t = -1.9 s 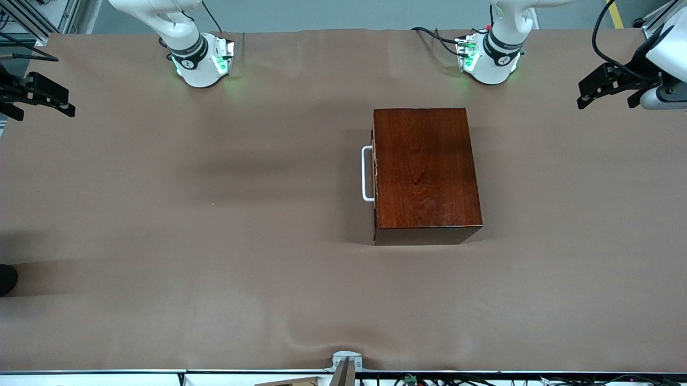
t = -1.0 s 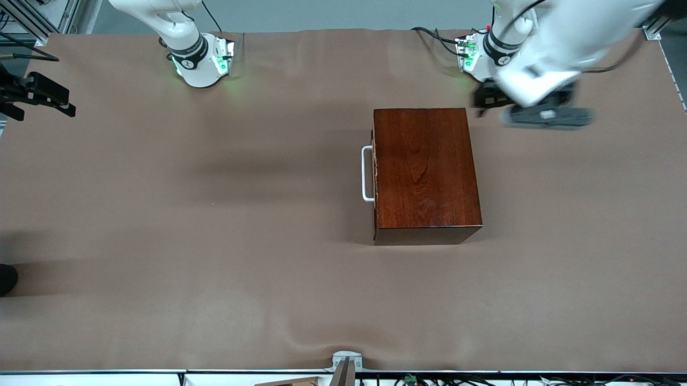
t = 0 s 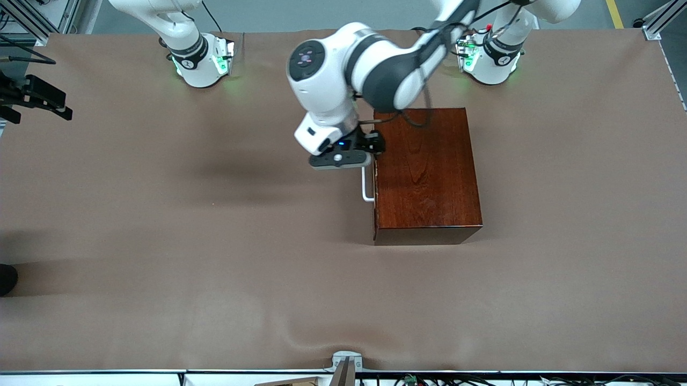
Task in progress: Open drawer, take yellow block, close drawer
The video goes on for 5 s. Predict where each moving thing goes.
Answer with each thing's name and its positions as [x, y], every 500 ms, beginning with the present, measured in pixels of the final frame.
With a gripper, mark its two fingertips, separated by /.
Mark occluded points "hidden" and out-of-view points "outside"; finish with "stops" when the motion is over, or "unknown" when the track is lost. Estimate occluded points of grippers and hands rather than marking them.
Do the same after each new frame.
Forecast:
wooden drawer with white handle: [414, 176] [414, 176] [414, 176] [414, 176] [406, 176] [399, 176] [392, 176] [385, 176] [379, 176] [370, 176] [366, 176]
yellow block: hidden hidden hidden hidden hidden hidden [372, 167] [366, 167] [360, 167] [352, 167] [347, 168]
robot's left gripper: [340, 160]/[374, 157] [335, 166]/[366, 164] [338, 170]/[367, 168] [336, 175]/[365, 173] [328, 180]/[357, 176] [317, 183]/[347, 178] [309, 184]/[338, 178] [304, 185]/[333, 178] [296, 184]/[326, 179] [287, 183]/[317, 179] [283, 179]/[314, 174]
robot's right gripper: [22, 119]/[70, 116] [23, 120]/[71, 116] [23, 120]/[71, 116] [23, 120]/[71, 116] [23, 120]/[71, 116] [23, 120]/[71, 116] [23, 120]/[71, 116] [20, 120]/[68, 117] [15, 120]/[64, 118] [0, 126]/[48, 127] [4, 142]/[51, 144]

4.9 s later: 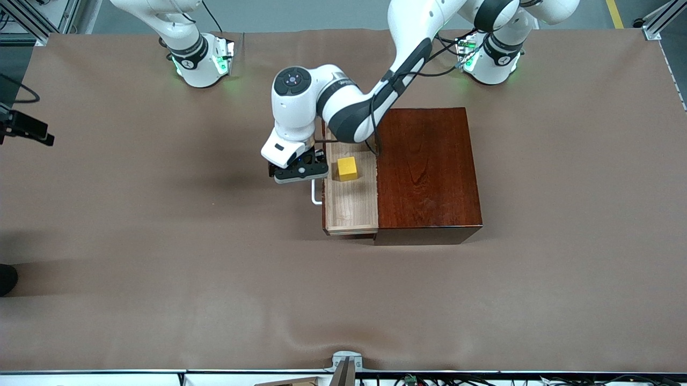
robot's left gripper: [282, 180]/[313, 176] [329, 169]/[366, 157] [463, 168]/[507, 153] [551, 157]/[599, 147] [592, 132]/[641, 125] [589, 123]/[639, 118] stops
robot's right gripper: [4, 140]/[51, 141] [12, 146]/[57, 155] [81, 154]/[114, 171] [148, 146]/[175, 172] [210, 135]/[230, 167] [273, 139]/[285, 172] [318, 147]/[328, 179] [336, 147]/[346, 176] [340, 149]/[350, 177] [342, 153]/[350, 181] [344, 159]/[350, 182]

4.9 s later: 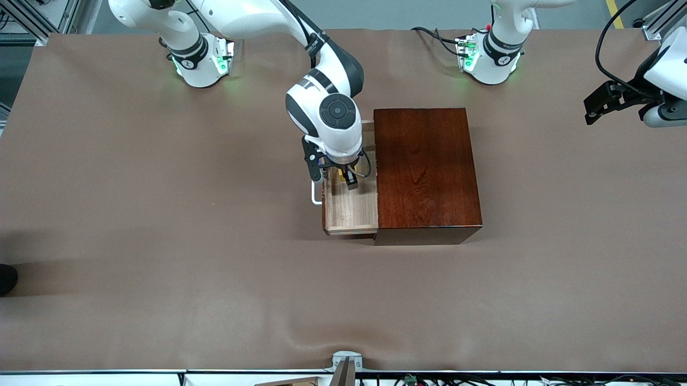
yellow block: [347, 168] [349, 172] [332, 176] [309, 182] [256, 200] [213, 212] [205, 218] [199, 220] stops
robot's left gripper: [589, 121]/[639, 117] [589, 121]/[639, 117] [582, 120]/[632, 117] [556, 120]/[605, 119] [556, 123]/[605, 122] [533, 120]/[582, 121] [426, 134]/[468, 127] [311, 162]/[341, 145] [275, 180]/[295, 160] [286, 194]/[300, 172] [295, 197]/[307, 174]
robot's right gripper: [343, 158]/[351, 183] [346, 164]/[351, 180] [337, 165]/[341, 183] [306, 173]/[310, 192] [247, 197]/[258, 213] [202, 208]/[219, 216] [192, 217]/[209, 221] [188, 221]/[204, 223] [177, 221]/[204, 224] [161, 227]/[193, 229] [137, 239]/[171, 240]

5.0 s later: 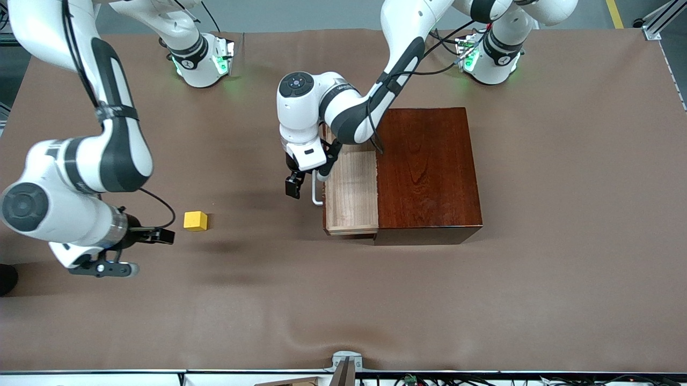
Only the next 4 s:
wooden drawer with white handle: [367, 176] [380, 176] [403, 176] [413, 176] stops
robot's left gripper: [296, 197]/[307, 174] [310, 200]/[320, 174] [330, 200]/[338, 173] [351, 200]/[358, 172] [346, 197]/[354, 169] [403, 179]/[422, 146] [513, 157]/[543, 132] [575, 138]/[616, 126] [574, 127]/[620, 124]
robot's right gripper: [136, 239]/[170, 240] [104, 221]/[142, 224] [65, 197]/[107, 202] [30, 152]/[75, 159] [18, 133]/[61, 138] [28, 117]/[73, 121] [18, 119]/[65, 123] stops

